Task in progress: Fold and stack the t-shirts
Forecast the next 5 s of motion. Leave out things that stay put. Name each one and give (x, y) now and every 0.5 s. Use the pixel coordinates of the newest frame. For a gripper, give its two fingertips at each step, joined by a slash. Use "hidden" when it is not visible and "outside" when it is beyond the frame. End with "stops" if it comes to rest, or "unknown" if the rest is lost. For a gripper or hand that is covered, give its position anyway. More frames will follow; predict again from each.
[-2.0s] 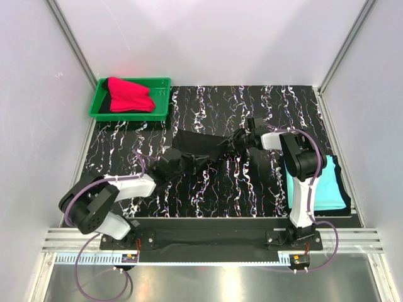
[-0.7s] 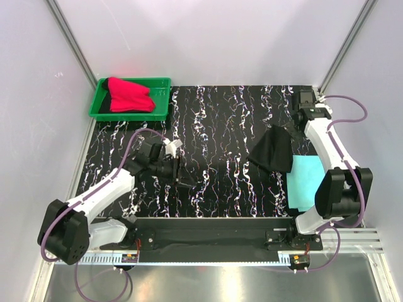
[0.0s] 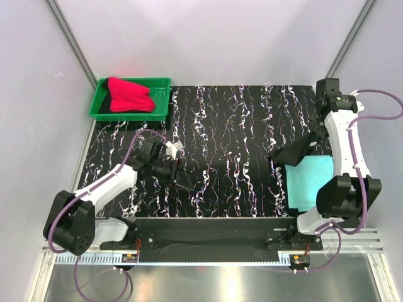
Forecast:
black t-shirt: (295, 152) (305, 155) (309, 161) (309, 166) (308, 172) (307, 176) (307, 178) stops
robot's right gripper: (318, 133)/(318, 133) (330, 140)/(330, 140) (339, 146)/(339, 146) (338, 161)/(338, 161) (334, 182)/(334, 182) (327, 194)/(327, 194) (334, 193)/(339, 204) (327, 179)/(332, 197) (323, 189)/(325, 211) (329, 195)/(329, 214) (329, 193)/(328, 211)

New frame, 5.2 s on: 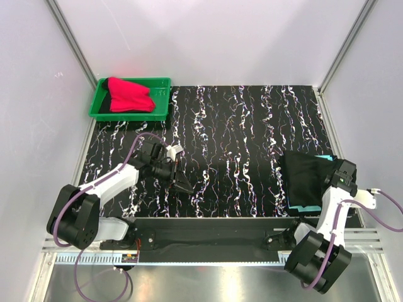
robot's right gripper: (330, 193)/(329, 209) (330, 202)/(330, 202) (343, 192)/(343, 193) (344, 181)/(348, 194) (335, 193)/(335, 193) (335, 207)/(335, 207) (331, 184)/(331, 184) (305, 190)/(305, 190) (318, 171)/(318, 171) (315, 198)/(315, 198) (320, 205)/(320, 205)

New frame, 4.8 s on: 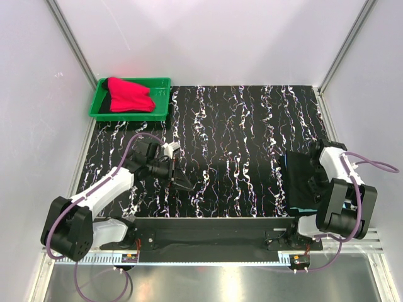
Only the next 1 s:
robot's right gripper: (318, 202)/(318, 202) (319, 207)/(319, 207) (322, 190)/(322, 190)

